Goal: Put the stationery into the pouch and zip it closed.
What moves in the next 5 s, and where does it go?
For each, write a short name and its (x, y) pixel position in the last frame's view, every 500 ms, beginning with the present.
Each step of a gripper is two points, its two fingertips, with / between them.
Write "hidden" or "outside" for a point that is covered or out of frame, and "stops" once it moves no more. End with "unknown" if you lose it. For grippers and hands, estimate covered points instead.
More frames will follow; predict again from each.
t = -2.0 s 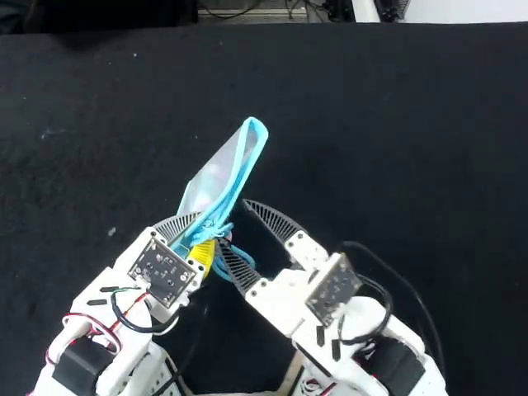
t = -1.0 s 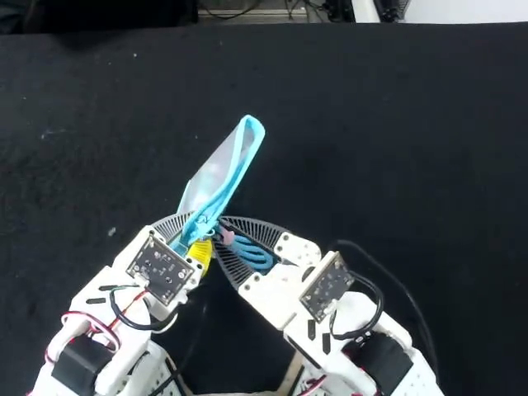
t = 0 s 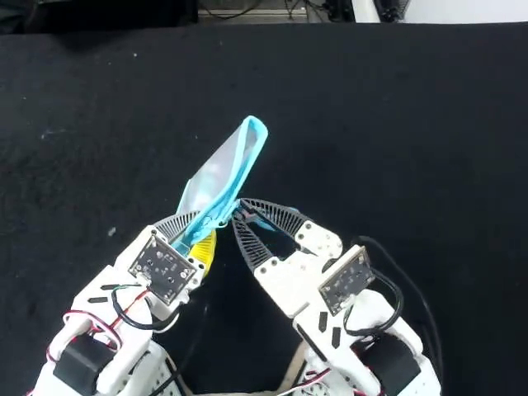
right gripper: (232, 212)/(238, 199) (268, 182)/(275, 175) (282, 174)/(299, 163) (269, 190)/(300, 171) (261, 199)/(291, 178) (250, 214)/(278, 189) (238, 243)/(262, 211) (223, 241)/(247, 211) (212, 231)/(238, 204) (222, 225)/(246, 194) (233, 214)/(252, 187)

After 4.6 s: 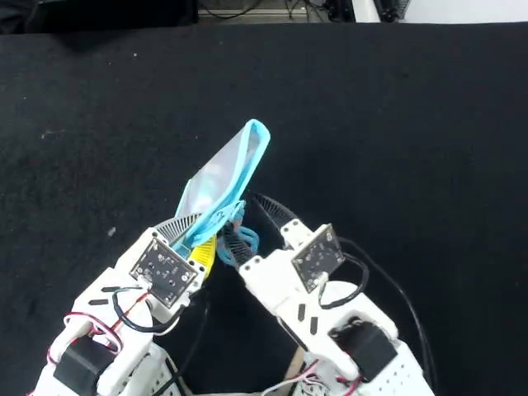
right gripper: (224, 224)/(248, 192) (236, 211)/(254, 186) (248, 199)/(260, 180) (264, 181)/(274, 168) (277, 169)/(289, 155) (300, 159)/(310, 146) (307, 159)/(318, 148) (299, 167)/(321, 154) (288, 176)/(324, 161) (294, 177)/(328, 162) (281, 176)/(315, 158)

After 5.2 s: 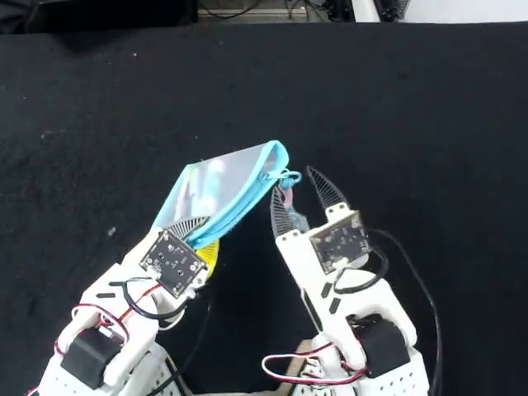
right gripper: (276, 184)/(307, 165) (274, 186)/(304, 164) (276, 183)/(303, 163) (280, 182)/(291, 173) (280, 189)/(301, 175) (279, 186)/(302, 170) (279, 184)/(291, 174) (279, 186)/(290, 177) (299, 174)/(309, 166) (308, 153)/(315, 148) (297, 168)/(317, 158)

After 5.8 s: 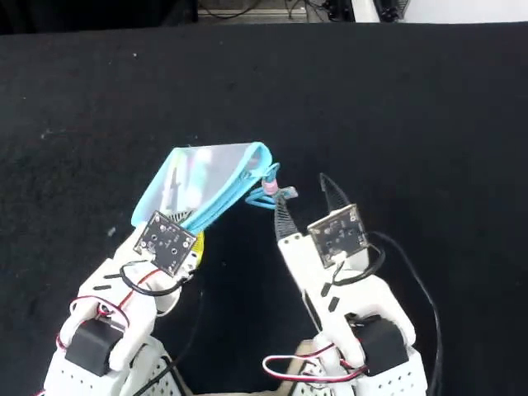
right gripper: (279, 191)/(321, 172) (269, 191)/(315, 168) (259, 191)/(310, 164) (250, 191)/(304, 161) (247, 191)/(295, 163) (255, 184)/(287, 163) (267, 175)/(278, 163) (280, 169)/(288, 160) (283, 164)/(293, 155) (297, 159)/(307, 151) (305, 154)/(314, 146)

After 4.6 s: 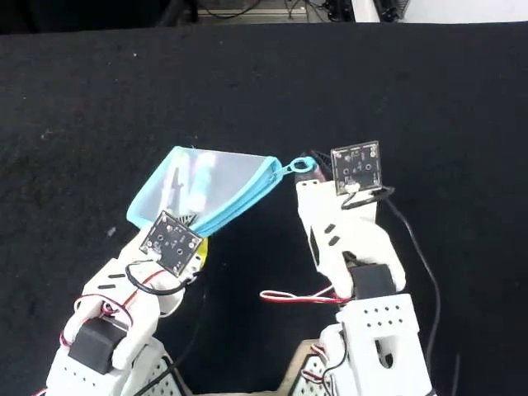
translucent blue zipper pouch: (200, 191) (198, 192) (196, 191) (169, 168) (141, 144) (140, 137) (133, 129) (129, 126) (128, 123) (129, 101) (163, 121)
left gripper: (198, 214)/(206, 227) (199, 214)/(207, 227) (196, 215)/(205, 227) (160, 196)/(174, 202) (124, 177)/(143, 177) (124, 169)/(142, 168) (120, 160)/(138, 157) (118, 156)/(135, 152) (117, 150)/(132, 147) (126, 108)/(139, 107) (171, 114)/(185, 115)
right gripper: (300, 158)/(310, 150) (306, 153)/(316, 145) (303, 163)/(314, 158) (299, 164)/(325, 162) (296, 166)/(337, 166) (293, 172)/(332, 170) (291, 177)/(328, 174) stops

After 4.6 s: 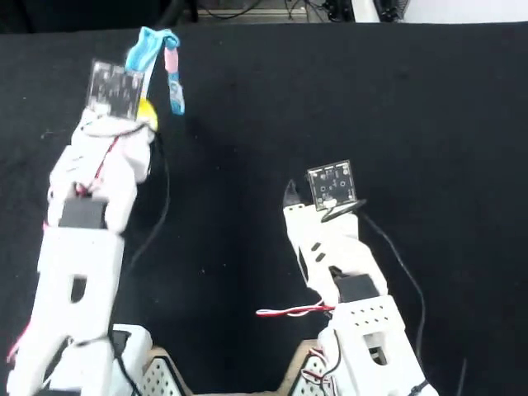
translucent blue zipper pouch: (130, 96) (172, 128) (176, 145) (178, 156) (177, 158) (184, 161) (187, 145) (201, 210) (212, 204) (223, 199) (243, 189)
left gripper: (128, 98)/(141, 97) (182, 118)/(196, 120) (209, 129)/(227, 134) (223, 134)/(242, 140) (214, 129)/(233, 134) (227, 140)/(248, 147) (148, 106)/(208, 88) (141, 123)/(199, 108) (137, 159)/(182, 150) (133, 195)/(165, 191) (148, 204)/(172, 203)

